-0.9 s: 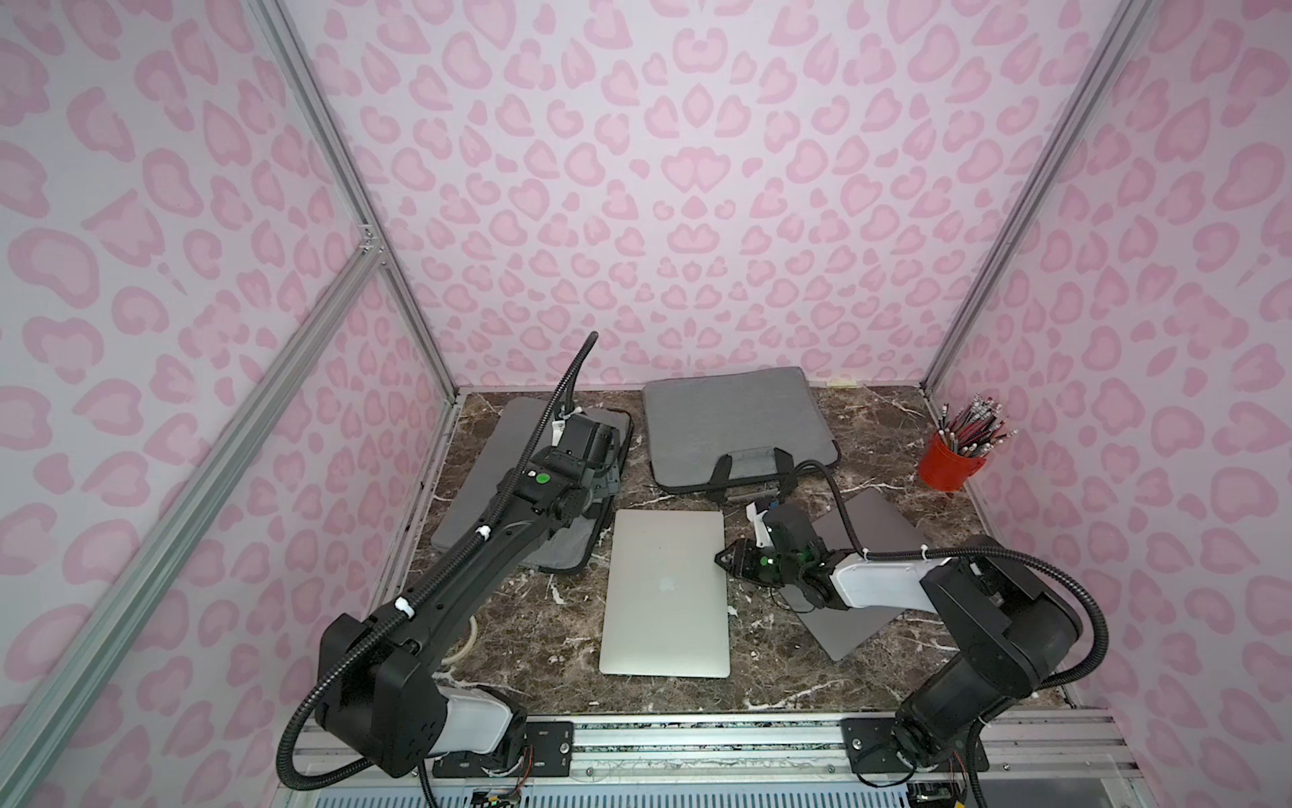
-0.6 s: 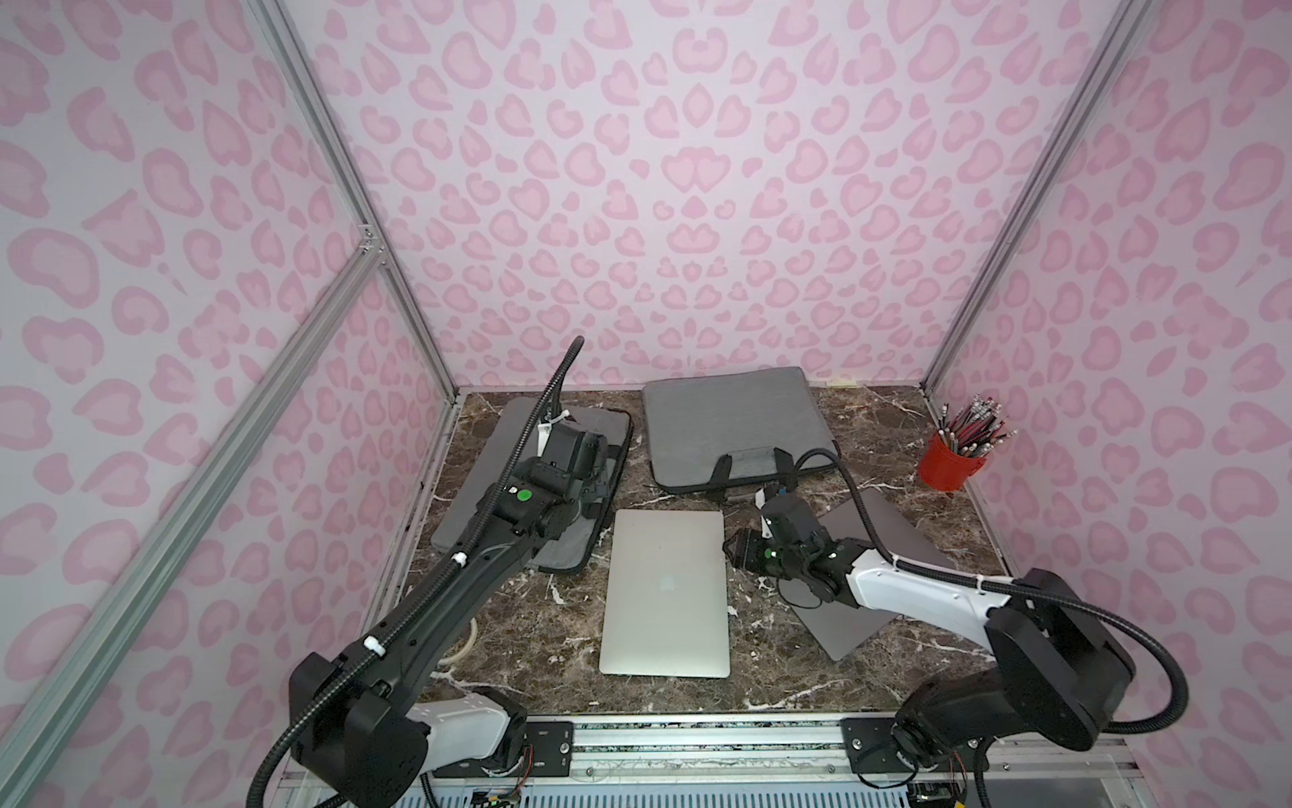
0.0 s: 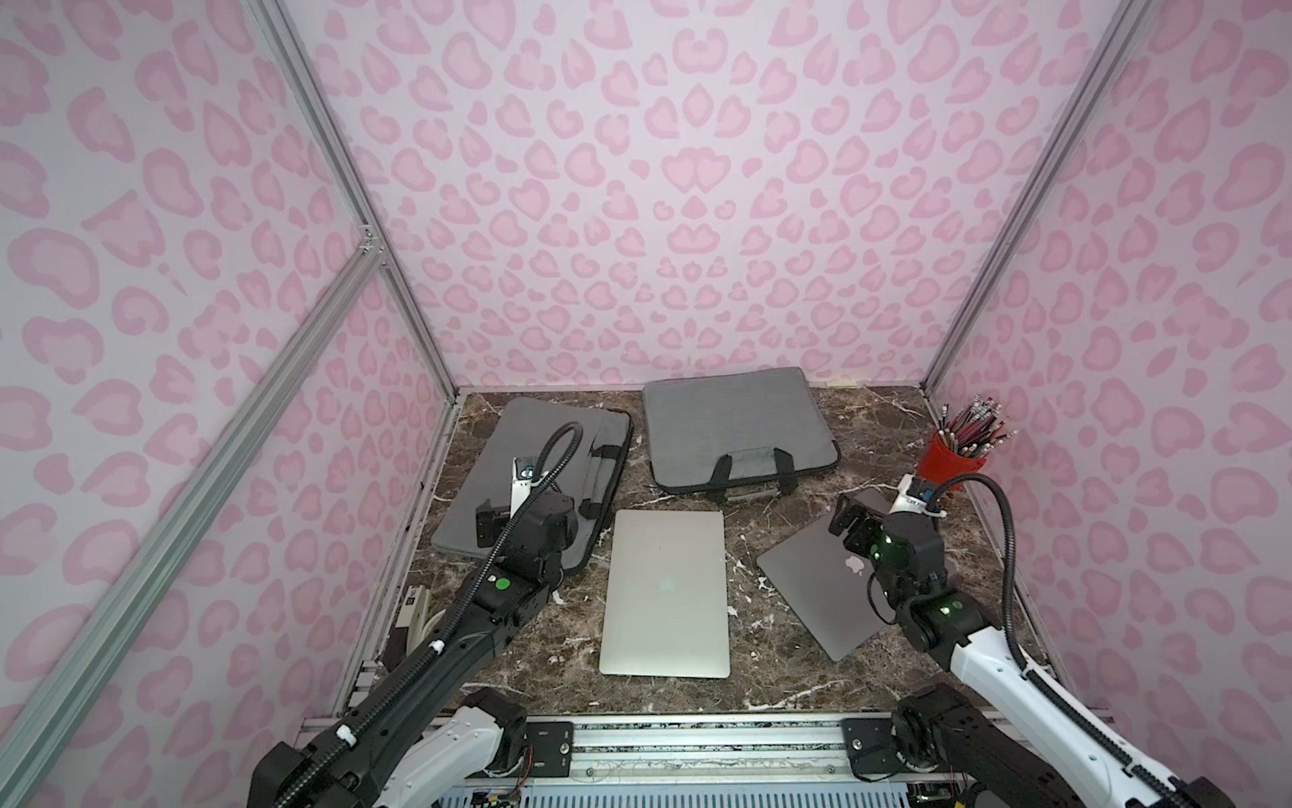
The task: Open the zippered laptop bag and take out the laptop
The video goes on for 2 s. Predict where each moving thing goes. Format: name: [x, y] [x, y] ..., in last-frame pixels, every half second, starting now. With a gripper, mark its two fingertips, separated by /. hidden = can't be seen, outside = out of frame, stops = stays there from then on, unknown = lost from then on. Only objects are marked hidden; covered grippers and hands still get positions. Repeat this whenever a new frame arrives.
robot's right gripper: [841, 497]/[889, 519] [890, 505]/[944, 527] [890, 498]/[945, 516] [882, 496]/[936, 512] [855, 485]/[907, 488]

